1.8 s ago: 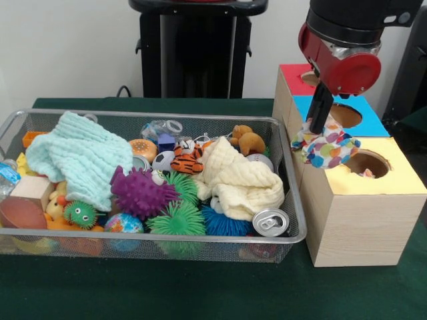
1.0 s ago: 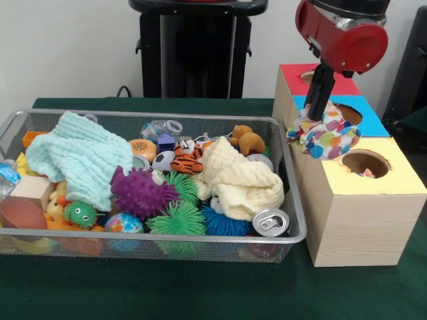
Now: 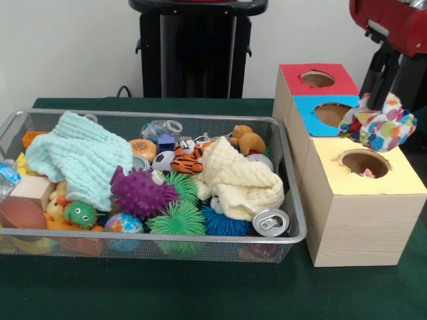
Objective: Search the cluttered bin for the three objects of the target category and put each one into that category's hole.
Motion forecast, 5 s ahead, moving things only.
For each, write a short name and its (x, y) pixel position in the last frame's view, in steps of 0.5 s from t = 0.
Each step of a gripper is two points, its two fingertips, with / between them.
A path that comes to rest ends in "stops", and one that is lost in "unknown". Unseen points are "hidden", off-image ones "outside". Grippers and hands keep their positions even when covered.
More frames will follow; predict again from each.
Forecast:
crumpled polka-dot paper: (378, 123) (399, 125) (410, 123) (409, 114) (388, 109) (364, 129) (367, 139) (372, 147) (370, 157) (368, 165) (372, 167)
gripper: (361, 102)/(361, 102) (380, 105)/(380, 105) (396, 103)/(396, 103) (395, 95)/(395, 95) (372, 91)/(372, 91) (348, 110)/(348, 110) (349, 122)/(349, 122) (356, 131)/(356, 131) (352, 145)/(352, 145) (346, 158)/(346, 158) (345, 166)/(345, 166)

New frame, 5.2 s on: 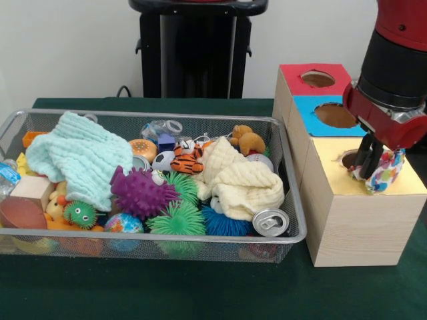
crumpled polka-dot paper: (380, 169) (394, 168) (396, 161) (376, 159) (371, 159) (372, 158) (379, 153) (381, 151) (376, 155) (371, 161) (371, 163)
gripper: (355, 171)/(355, 171) (374, 171)/(374, 171) (375, 154)/(375, 154) (355, 145)/(355, 145) (343, 144)/(343, 144) (346, 143)/(346, 143) (358, 133)/(358, 133) (361, 130)/(361, 130) (361, 139)/(361, 139) (355, 151)/(355, 151) (355, 153)/(355, 153)

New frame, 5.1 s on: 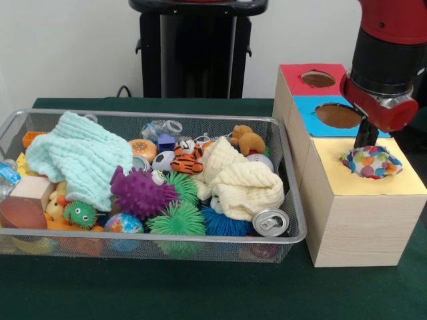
crumpled polka-dot paper: (371, 163) (371, 171) hidden hidden hidden hidden (367, 176) (369, 167) stops
gripper: (356, 153)/(356, 153) (353, 166)/(353, 166) (347, 196)/(347, 196) (348, 197)/(348, 197) (349, 194)/(349, 194) (359, 174)/(359, 174) (370, 161)/(370, 161) (374, 158)/(374, 158) stops

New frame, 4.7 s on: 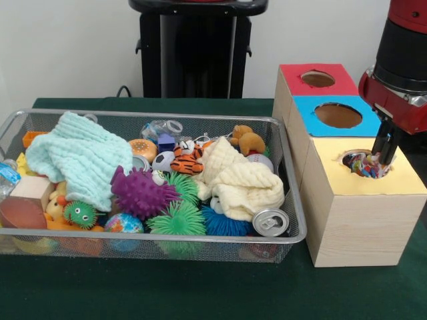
gripper: (374, 158)/(374, 158) (373, 158)/(373, 158) (372, 158)/(372, 158) (366, 159)/(366, 159) (375, 162)/(354, 145) (367, 161)/(346, 145) (365, 152)/(345, 135) (368, 126)/(368, 126) (379, 123)/(379, 123) (373, 124)/(373, 124) (363, 130)/(363, 130)

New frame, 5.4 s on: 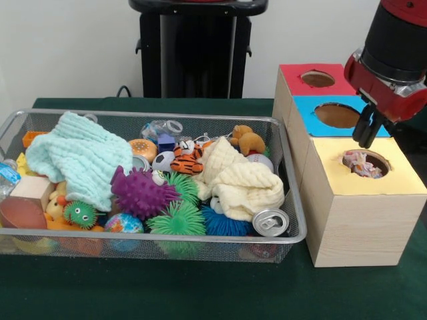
crumpled polka-dot paper: (364, 168) (364, 171) (364, 178) hidden hidden hidden hidden (360, 184) (363, 174) stops
gripper: (354, 141)/(354, 141) (347, 155)/(347, 155) (347, 167)/(347, 167) (360, 173)/(360, 173) (360, 189)/(360, 189) (354, 200)/(354, 200) (354, 200)/(354, 200) (356, 195)/(356, 195) (373, 161)/(373, 161) (394, 127)/(394, 127) (405, 113)/(405, 113)

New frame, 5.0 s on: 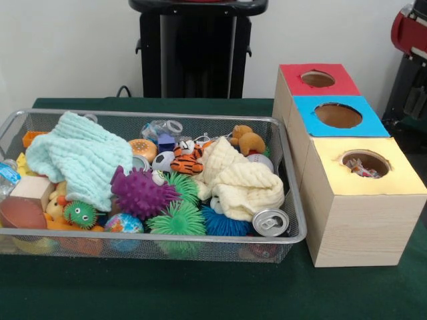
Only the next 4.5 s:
gripper: (405, 113)/(405, 113) (401, 116)/(397, 113) (401, 124)/(376, 107) (408, 133)/(381, 115) (381, 144)/(355, 125) (367, 153)/(340, 133) (354, 169)/(327, 149) (334, 172)/(308, 152) (325, 129)/(299, 110) (310, 57)/(279, 42)

